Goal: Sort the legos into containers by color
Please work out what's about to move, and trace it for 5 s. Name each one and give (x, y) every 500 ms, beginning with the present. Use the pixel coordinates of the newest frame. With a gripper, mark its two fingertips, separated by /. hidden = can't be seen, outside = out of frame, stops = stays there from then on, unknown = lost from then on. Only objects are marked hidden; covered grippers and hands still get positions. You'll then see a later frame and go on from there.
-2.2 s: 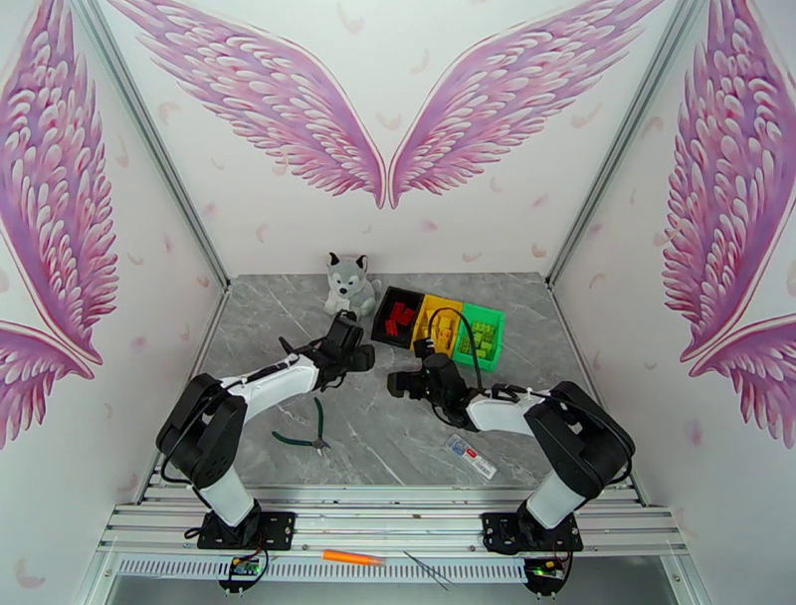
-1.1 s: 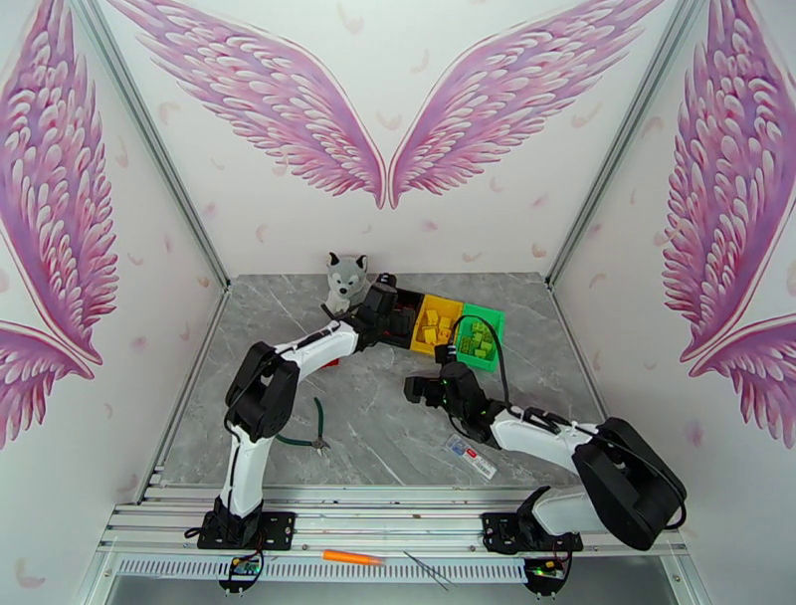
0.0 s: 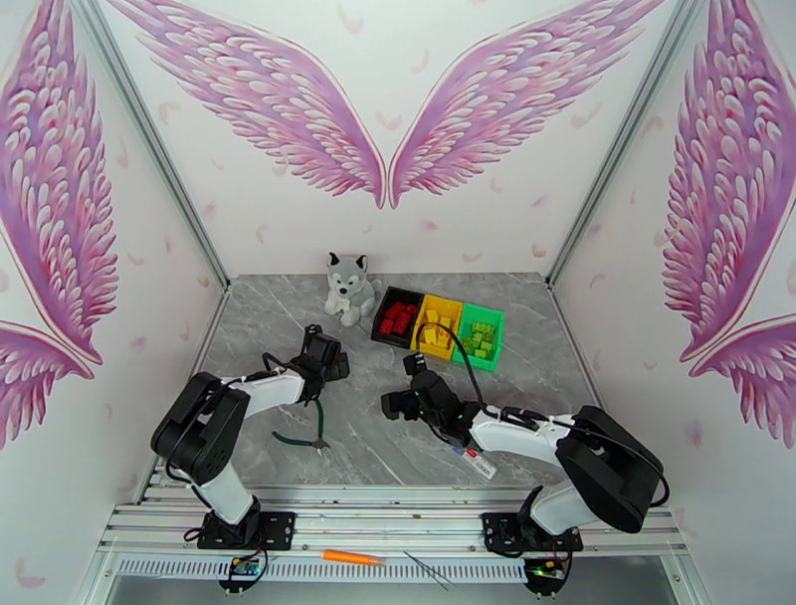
left gripper: (308, 362)/(343, 367) (315, 363)/(345, 367) (322, 362)/(340, 365) (328, 360)/(339, 362) (344, 344)/(355, 347) (362, 322)/(379, 326) (356, 319)/(386, 325) (346, 321)/(386, 327) (325, 337)/(357, 343) (314, 345)/(338, 351) (318, 342)/(336, 348)
right gripper: (389, 406)/(438, 396) (386, 403)/(433, 393) (386, 403)/(433, 393) (387, 401)/(434, 392) (396, 395)/(446, 388) (409, 392)/(460, 387) (412, 395)/(464, 389) (412, 398)/(464, 392) (400, 403)/(451, 395) (392, 405)/(442, 397) (391, 404)/(440, 395)

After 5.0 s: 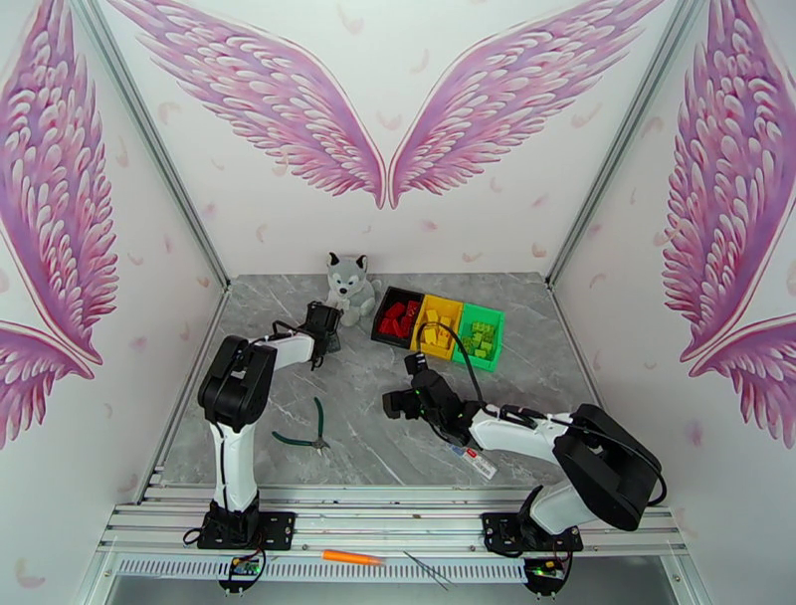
left gripper: (317, 341)/(336, 347) (325, 348)/(336, 352) (342, 338)/(357, 344) (359, 328)/(379, 335) (376, 317)/(401, 325) (334, 308)/(377, 315) (288, 299)/(349, 304) (234, 352)/(287, 344) (237, 362)/(284, 354) (232, 357)/(279, 349) (234, 356)/(280, 349)
right gripper: (391, 405)/(439, 396) (398, 398)/(448, 390) (406, 397)/(458, 392) (415, 397)/(467, 394) (424, 397)/(477, 397) (451, 381)/(508, 385) (481, 363)/(541, 372) (494, 369)/(550, 381) (482, 365)/(532, 370) (477, 351)/(525, 354) (476, 351)/(524, 354)

